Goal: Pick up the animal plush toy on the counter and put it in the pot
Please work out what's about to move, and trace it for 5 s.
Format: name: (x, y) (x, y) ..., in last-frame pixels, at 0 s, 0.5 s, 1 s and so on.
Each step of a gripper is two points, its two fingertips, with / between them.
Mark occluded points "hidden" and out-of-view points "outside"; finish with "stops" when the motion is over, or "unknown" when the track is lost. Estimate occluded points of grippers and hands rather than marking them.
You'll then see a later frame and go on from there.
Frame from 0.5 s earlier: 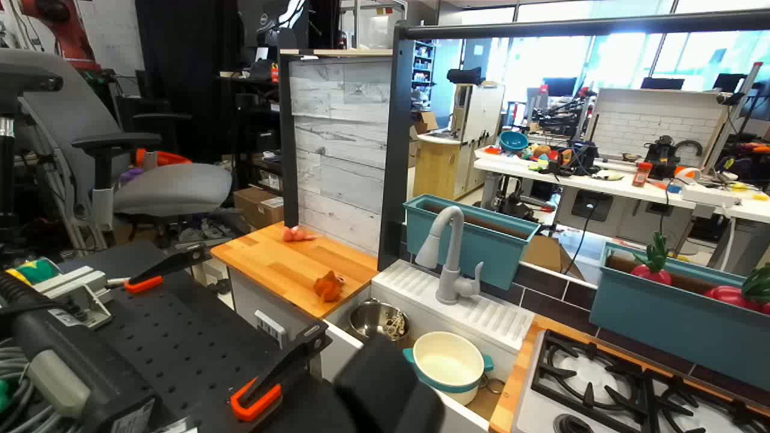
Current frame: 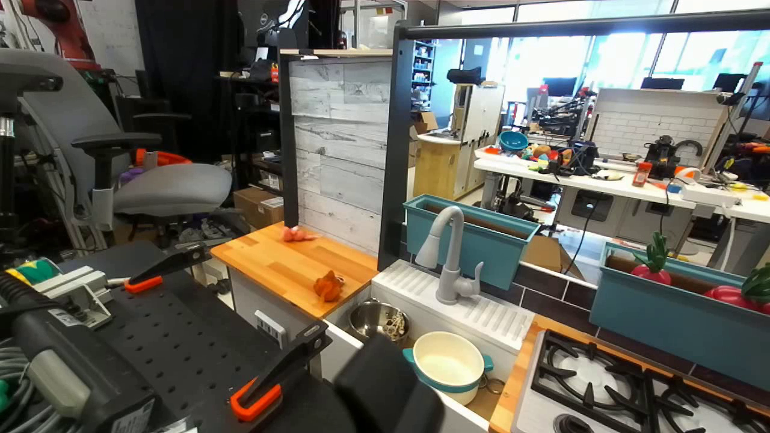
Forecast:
gripper: outside outside outside outside (243, 46)/(196, 37) (297, 108)/(252, 104) (325, 158)/(281, 156) (340, 214)/(297, 207) (329, 251)/(289, 239) (334, 269)/(298, 252) (349, 279)/(314, 260)

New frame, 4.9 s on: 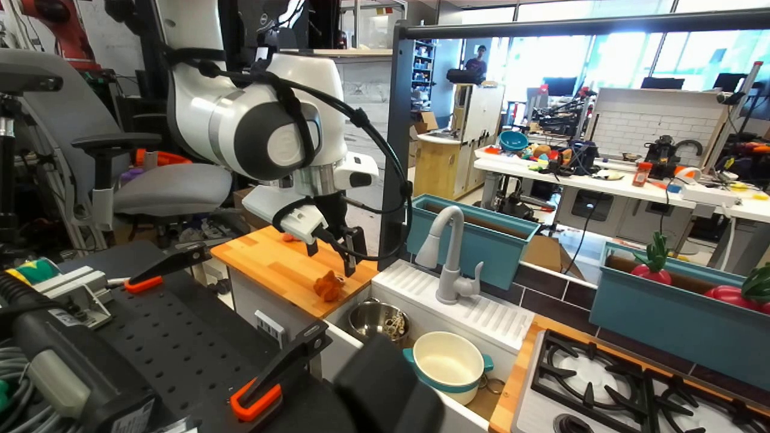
orange animal plush toy: (328, 286) (328, 286) (328, 286) (330, 286) (350, 282) (371, 277) (394, 284) (425, 319) (451, 346) (461, 365) (449, 368)
gripper: (349, 273)/(315, 255) (343, 295)/(309, 277) (340, 305)/(307, 288) (338, 290)/(323, 284) (329, 283)/(324, 282) (347, 274)/(342, 272) (407, 281)/(401, 279) (436, 322)/(430, 320) (457, 348)/(451, 345) (467, 368)/(461, 364) (454, 371)/(449, 367)

